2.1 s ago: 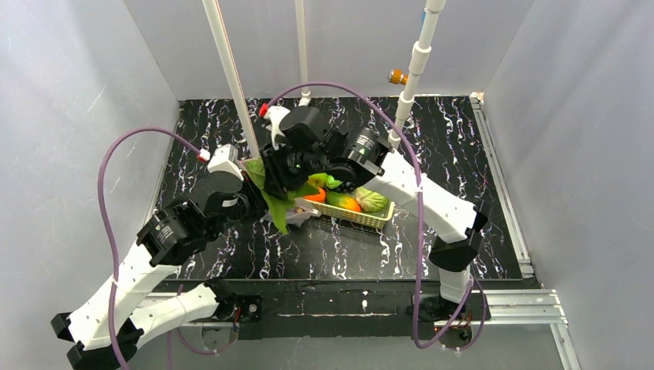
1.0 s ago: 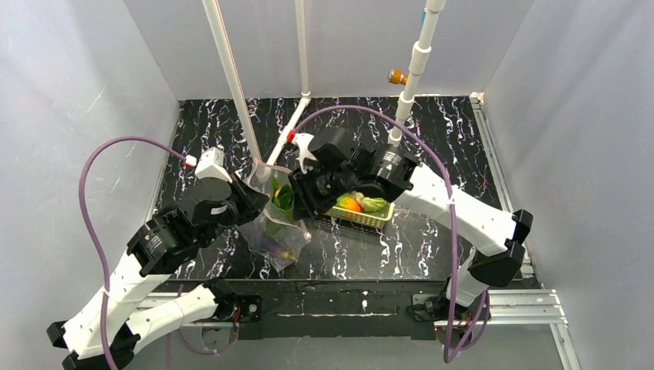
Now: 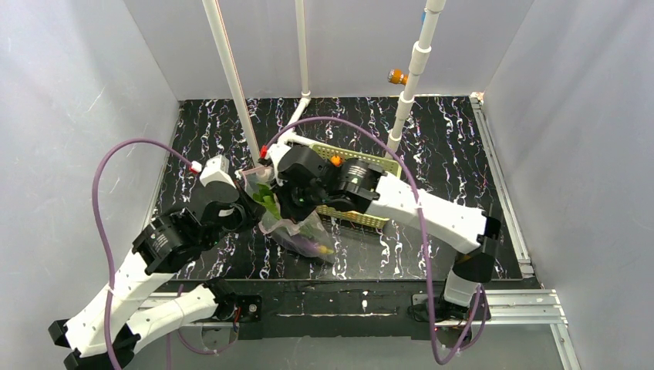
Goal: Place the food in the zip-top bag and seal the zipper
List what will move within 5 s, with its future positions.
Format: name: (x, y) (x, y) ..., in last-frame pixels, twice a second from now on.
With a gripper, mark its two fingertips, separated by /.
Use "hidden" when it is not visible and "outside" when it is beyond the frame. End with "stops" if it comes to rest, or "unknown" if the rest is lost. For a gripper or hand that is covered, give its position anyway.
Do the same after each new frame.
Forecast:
clear zip-top bag: (289, 218) (265, 221) (282, 228) (288, 224) (285, 225) (285, 226) (285, 226) (283, 227) (282, 225) (292, 218) (292, 222)
long green leafy vegetable: (274, 207) (256, 231) (274, 236) (284, 222) (277, 222) (276, 225) (275, 229) (274, 230) (276, 220) (287, 208) (292, 228)
purple eggplant: (302, 243) (260, 257) (289, 265) (286, 251) (285, 252) (286, 253) (287, 255) (285, 256) (285, 253) (296, 243) (289, 246)
robot's left gripper: (264, 207)/(264, 207) (261, 202)/(261, 202) (269, 202)/(269, 202) (276, 196)/(276, 196) (272, 202)/(272, 202) (272, 207)/(272, 207) (270, 211)/(270, 211) (267, 207)/(267, 207) (264, 205)/(264, 205) (273, 201)/(273, 201) (274, 201)/(274, 201)
robot's right gripper: (283, 214)/(283, 214) (290, 205)/(290, 205) (284, 207)/(289, 202) (277, 188)/(282, 183) (268, 195)/(270, 193) (257, 209)/(271, 191) (252, 212)/(265, 194) (251, 212)/(251, 212) (271, 195)/(271, 195) (285, 197)/(285, 197) (274, 213)/(279, 211)

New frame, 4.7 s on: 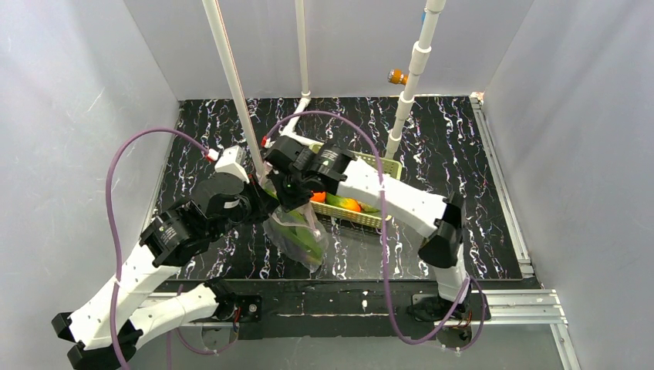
clear zip-top bag: (294, 225) (290, 221) (280, 213) (272, 212) (278, 216) (274, 215) (279, 222) stops
long green leafy vegetable: (294, 226) (291, 229) (280, 228) (271, 229) (274, 228) (272, 218) (280, 230) (281, 237) stops
round green cabbage: (372, 196) (372, 196) (372, 196) (372, 196) (373, 197) (375, 197) (374, 195) (354, 170) (305, 163) (291, 180) (290, 183)
purple eggplant: (292, 246) (287, 246) (275, 242) (259, 239) (261, 240) (262, 236) (269, 247) (271, 251) stops
robot's left gripper: (277, 200)/(277, 200) (271, 201)/(271, 201) (268, 187)/(268, 187) (263, 192)/(263, 192) (282, 201)/(282, 201) (273, 199)/(273, 199) stops
robot's right gripper: (283, 210)/(283, 210) (272, 215)/(284, 210) (310, 151)/(337, 141) (346, 171)/(376, 168) (358, 195)/(386, 188) (363, 203)/(390, 193) (364, 200)/(386, 192) (359, 180)/(371, 176) (311, 167)/(317, 163) (293, 192)/(299, 188) (293, 196)/(305, 186)

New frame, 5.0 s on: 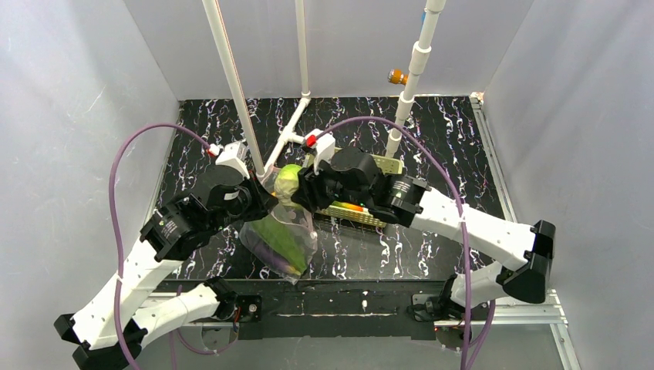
clear zip-top bag: (279, 227) (284, 226) (285, 224) (286, 223) (286, 222) (281, 224) (294, 218) (291, 217) (288, 218) (285, 221) (285, 223)
long green leafy vegetable: (279, 240) (284, 237) (287, 236) (286, 236) (285, 236) (275, 240) (304, 237) (302, 236) stops
round green cabbage: (290, 183) (292, 188) (294, 190) (298, 194) (301, 198) (299, 201) (290, 216) (285, 218) (281, 221) stops
purple eggplant: (269, 253) (276, 251) (276, 249) (276, 249) (276, 248) (265, 251) (302, 252) (302, 251) (300, 251) (297, 253) (295, 254)
robot's left gripper: (276, 199)/(276, 199) (278, 197)/(278, 197) (276, 198)/(276, 198) (277, 197)/(277, 197) (279, 196)/(279, 196) (279, 197)/(279, 197) (277, 197)/(277, 197) (272, 198)/(272, 198) (263, 207)/(263, 207) (256, 206)/(256, 206) (255, 206)/(255, 206)
robot's right gripper: (293, 196)/(305, 186) (297, 201)/(310, 185) (295, 216)/(317, 187) (323, 203)/(342, 199) (317, 211)/(326, 213) (307, 221)/(315, 223) (308, 206)/(308, 206) (303, 212)/(303, 212) (296, 213)/(299, 211) (298, 188)/(320, 173) (352, 156)/(380, 151)

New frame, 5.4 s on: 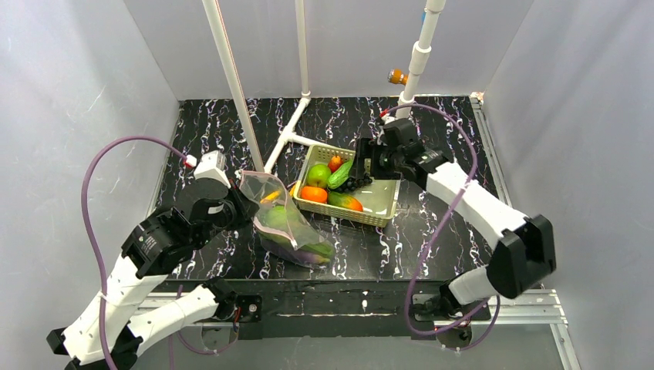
clear zip-top bag: (286, 223) (288, 222) (289, 222) (283, 219) (275, 217) (270, 218) (275, 222) (287, 229) (303, 234) (300, 234) (294, 236)
long green leafy vegetable: (298, 239) (297, 239) (296, 238) (290, 235) (279, 233) (274, 235) (279, 241) (289, 246) (304, 250) (307, 248) (310, 248)
round green cabbage: (279, 223) (280, 221) (282, 221) (277, 220) (272, 221) (267, 225) (268, 227) (276, 225) (288, 226) (286, 234) (284, 243)
purple eggplant: (295, 253) (293, 252) (293, 252) (288, 252) (282, 251) (278, 253) (278, 259) (285, 265) (302, 269) (311, 264) (316, 264)
robot's left gripper: (257, 204)/(257, 204) (262, 203)/(262, 203) (265, 202)/(265, 202) (261, 198)/(261, 198) (257, 191)/(257, 191) (253, 194)/(253, 194) (250, 200)/(276, 208) (305, 178)/(319, 210) (318, 180)/(325, 206) (307, 195)/(307, 195) (299, 198)/(303, 206)
robot's right gripper: (350, 173)/(375, 174) (336, 167)/(355, 181) (336, 169)/(351, 186) (331, 178)/(356, 180) (313, 231)/(326, 204) (293, 215)/(296, 209) (300, 205)/(300, 205) (309, 213)/(309, 213) (326, 210)/(326, 210) (322, 204)/(322, 199) (312, 199)/(312, 199)

